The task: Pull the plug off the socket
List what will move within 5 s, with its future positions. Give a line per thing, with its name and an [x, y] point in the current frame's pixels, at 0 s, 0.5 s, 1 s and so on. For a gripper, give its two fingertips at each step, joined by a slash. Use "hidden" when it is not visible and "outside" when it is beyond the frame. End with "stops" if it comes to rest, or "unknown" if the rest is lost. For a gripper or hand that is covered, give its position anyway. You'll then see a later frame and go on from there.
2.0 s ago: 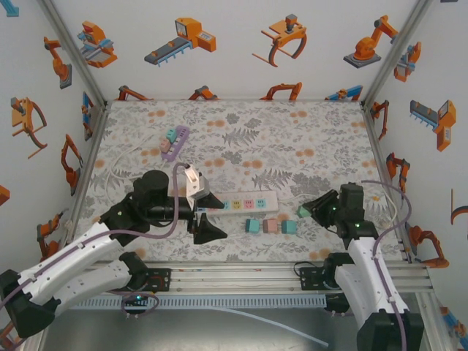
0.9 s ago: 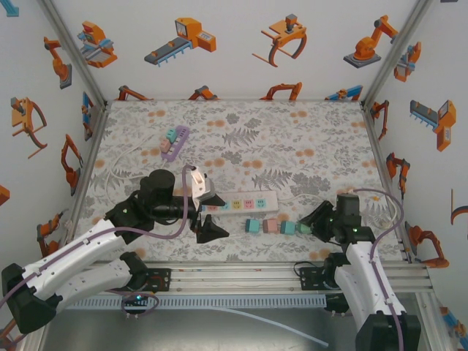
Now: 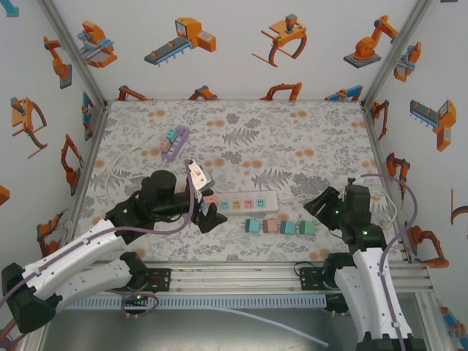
salmon orange plug: [211, 201] [211, 201] hidden hidden hidden hidden hidden hidden [210, 190] [219, 200] [225, 211]
robot's left gripper: [218, 186]/[230, 210] [194, 175]/[217, 187] [168, 189]/[192, 185] [170, 199]/[190, 194] [175, 200]/[191, 196] [179, 200]/[193, 196] [180, 199]/[194, 196] [180, 199]/[194, 195] [177, 200]/[192, 196] [175, 179]/[192, 178] [184, 182]/[198, 204]
robot's right gripper: [314, 196]/[323, 204] [259, 184]/[271, 179] [214, 209]/[217, 194] [205, 208]/[204, 195] [203, 204]/[202, 195] [202, 204]/[201, 195] [202, 203]/[202, 194] [200, 199]/[200, 190] [201, 185]/[203, 177] [222, 171]/[230, 169] [226, 199]/[234, 200]

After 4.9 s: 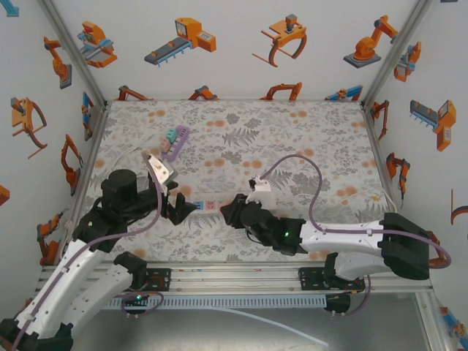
salmon orange plug: [226, 208] [224, 219] [228, 223] stops
purple power strip: [175, 143] [175, 143] [175, 143] [175, 143] [175, 143] [175, 143] [179, 145] [200, 153] [232, 171] [239, 180] [241, 183]
dusty pink plug: [165, 146] [165, 146] [165, 146] [165, 146] [165, 146] [165, 146] [168, 147] [171, 148] [214, 165] hidden [227, 174]
robot's left gripper: [181, 177]/[197, 197] [190, 198]/[197, 230] [193, 202]/[198, 233] [192, 199]/[199, 229] [169, 157]/[191, 170] [166, 119]/[188, 127] [177, 132]/[189, 137] [200, 140]/[208, 146] [244, 163]/[247, 174] [252, 176]/[252, 188] [253, 172]/[254, 188]
robot's right gripper: [227, 197]/[235, 197] [226, 207]/[233, 209] [231, 211]/[239, 214] [237, 211]/[246, 215] [241, 178]/[261, 181] [242, 181]/[266, 180] [245, 184]/[267, 183] [254, 182]/[275, 182] [274, 185]/[293, 188] [278, 189]/[297, 192] [280, 188]/[300, 191]

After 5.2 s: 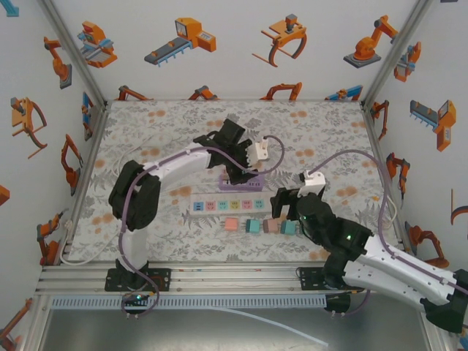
teal plug: hidden [241, 174] [241, 174] [241, 174] [241, 174] [241, 174] [241, 174] [242, 172] [242, 169] [260, 172] [284, 198]
robot's left gripper: [255, 160]/[257, 177] [221, 142]/[235, 152] [198, 161]/[213, 161] [200, 167]/[215, 167] [205, 169]/[219, 170] [207, 170]/[220, 171] [210, 170]/[221, 170] [211, 170]/[222, 170] [210, 170]/[222, 170] [211, 155]/[222, 157] [232, 176]/[239, 190]
robot's right gripper: [276, 187]/[299, 186] [258, 166]/[276, 155] [239, 174]/[243, 158] [234, 178]/[234, 165] [232, 175]/[232, 167] [232, 175]/[232, 168] [232, 176]/[232, 168] [231, 175]/[232, 168] [231, 170]/[231, 162] [253, 155]/[260, 150] [293, 181]/[299, 184]

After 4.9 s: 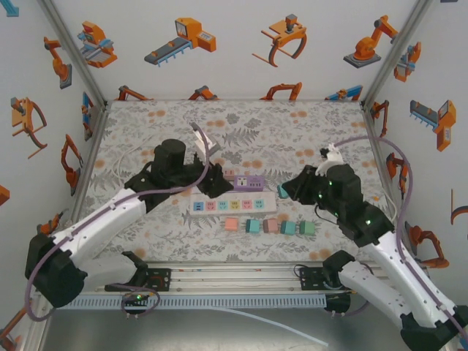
teal plug: [284, 191] [285, 225] [271, 240] [272, 245] [275, 245] stops
robot's left gripper: [227, 166]/[235, 176] [236, 217]/[235, 242] [231, 223]/[226, 256] [231, 224]/[226, 257] [232, 224]/[229, 256] [232, 217]/[231, 249] [216, 190]/[230, 214] [196, 170]/[217, 176] [201, 169]/[215, 166] [207, 173]/[220, 170] [208, 173]/[220, 170]
robot's right gripper: [289, 172]/[296, 173] [291, 208]/[295, 213] [274, 226]/[280, 230] [276, 228]/[282, 232] [282, 230]/[291, 236] [280, 208]/[294, 210] [256, 187]/[269, 176] [228, 182]/[233, 165] [223, 180]/[226, 165] [219, 177]/[221, 166] [218, 176]/[220, 168]

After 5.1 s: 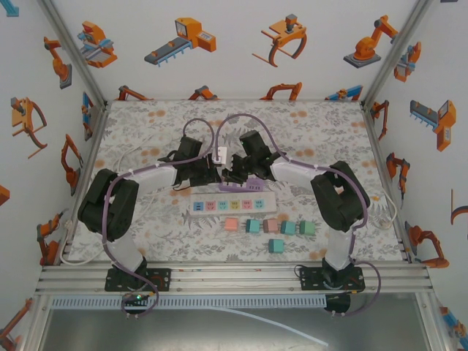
dusty pink plug: [228, 174] [227, 173] [227, 168] [234, 164] [239, 183] [240, 214] [243, 232] [248, 241] [251, 244] stops
robot's left gripper: [208, 173]/[220, 170] [208, 172]/[220, 170] [207, 172]/[219, 170] [203, 160]/[216, 159] [196, 156]/[210, 162] [199, 185]/[210, 205] [207, 215]/[209, 246] [213, 220]/[213, 251] [214, 220]/[214, 251] [212, 220]/[214, 250] [200, 196]/[213, 222]
robot's right gripper: [218, 176]/[219, 168] [218, 175]/[219, 168] [218, 170]/[219, 162] [224, 162]/[227, 154] [245, 158]/[251, 155] [240, 199]/[247, 197] [245, 218]/[252, 219] [250, 228]/[257, 229] [254, 230]/[262, 233] [257, 225]/[267, 228] [290, 186]/[310, 191]

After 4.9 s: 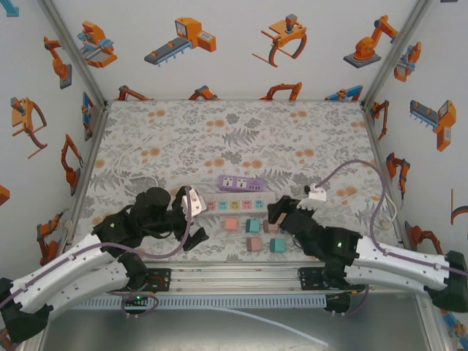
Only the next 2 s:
robot's left gripper: [204, 203]/[214, 231] [151, 168]/[178, 176] [132, 172]/[158, 171] [129, 167]/[154, 164] unknown
robot's right gripper: [277, 195]/[294, 199] [328, 169]/[355, 180] [321, 167]/[345, 172] [320, 162]/[345, 167] unknown

